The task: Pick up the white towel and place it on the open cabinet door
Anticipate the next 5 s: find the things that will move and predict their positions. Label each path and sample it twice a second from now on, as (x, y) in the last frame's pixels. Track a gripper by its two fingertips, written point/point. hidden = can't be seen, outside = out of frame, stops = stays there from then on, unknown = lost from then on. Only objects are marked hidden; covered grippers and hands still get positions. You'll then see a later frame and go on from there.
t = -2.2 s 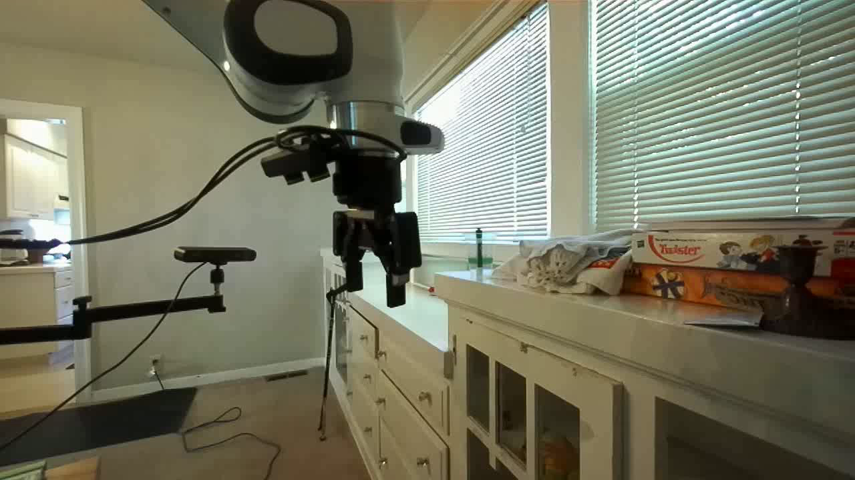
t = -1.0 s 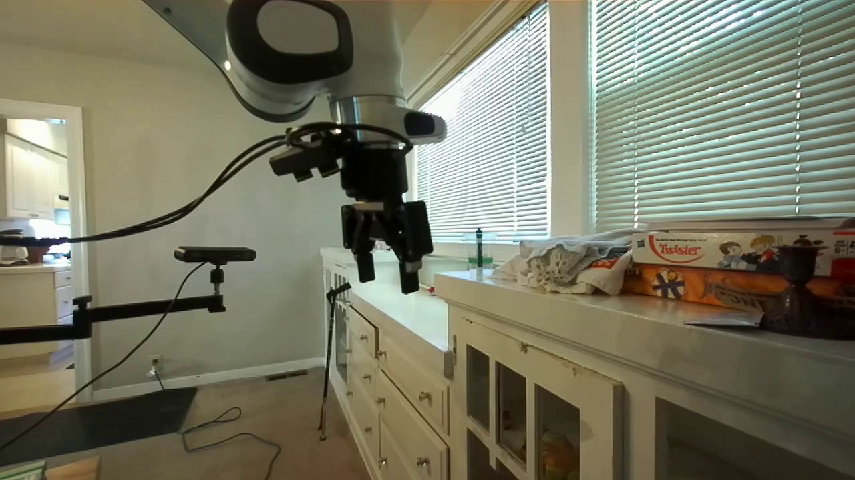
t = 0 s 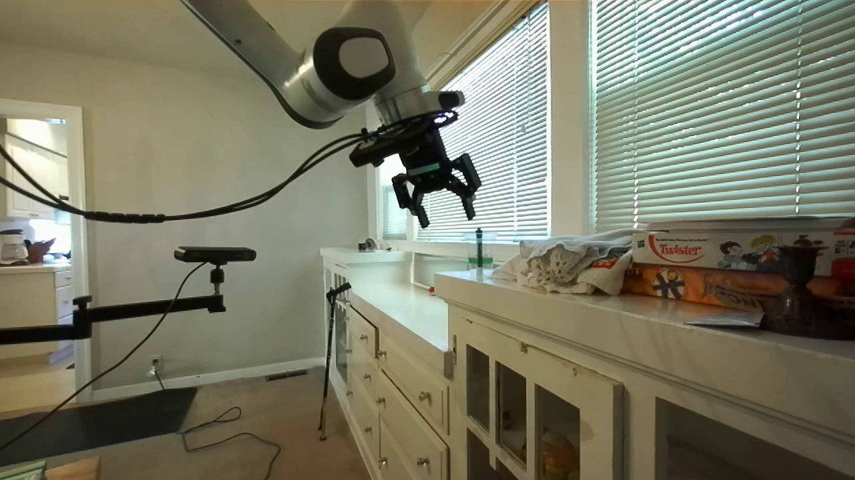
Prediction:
white towel: (566, 264) (566, 264) (566, 264) (566, 264) (566, 264) (566, 264) (566, 264) (566, 264) (566, 264) (562, 258) (555, 233)
gripper: (470, 218)/(428, 227) (495, 213)/(455, 225) (511, 219)/(473, 232) (509, 231)/(471, 241) (505, 247)/(468, 255) (510, 247)/(475, 255) (511, 264)/(476, 270) (511, 271)/(487, 275) (505, 274)/(500, 275) (507, 251)/(506, 251) (517, 148)/(516, 149)

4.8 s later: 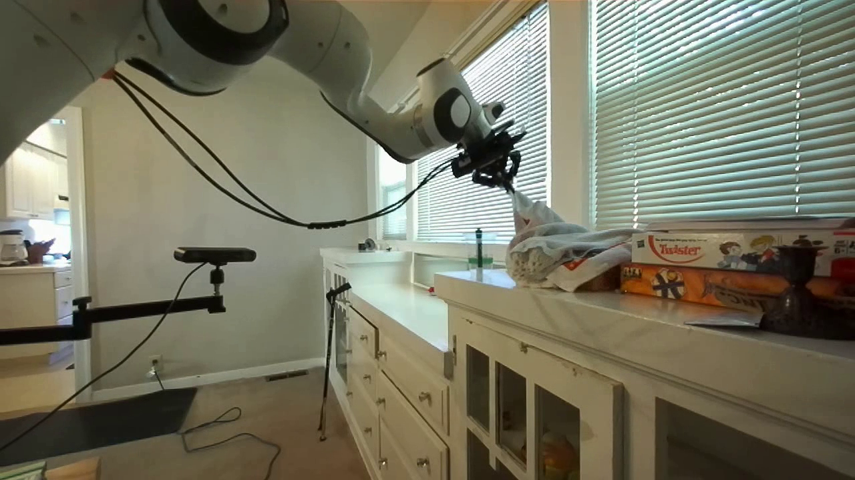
white towel: (557, 251) (552, 207) (548, 164) (498, 195) (456, 231) (461, 295) (460, 315) (536, 294) (641, 262) (630, 265) (601, 273)
gripper: (512, 191)/(511, 192) (532, 78)/(531, 80) outside outside (495, 11)/(494, 12) (471, 100)/(471, 101) (468, 117)/(467, 117) (530, 58)/(530, 59) outside outside outside

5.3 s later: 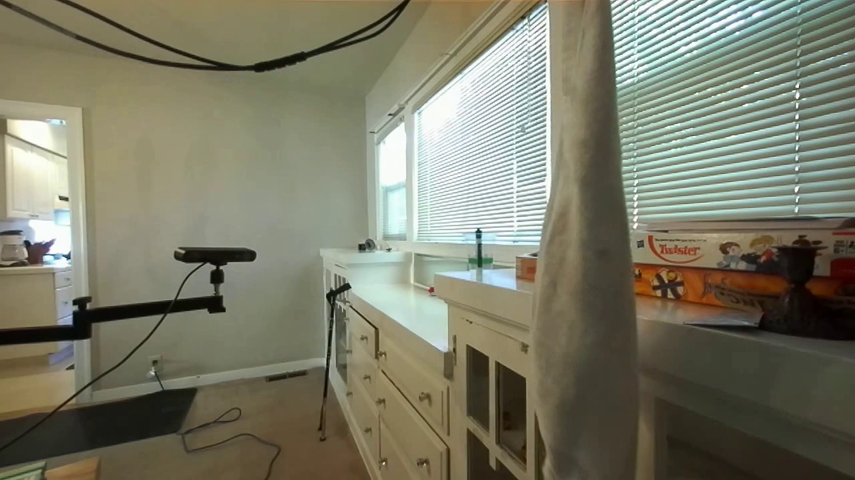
white towel: (585, 277) (744, 259) (795, 325) (836, 377) hidden hidden hidden hidden hidden hidden hidden

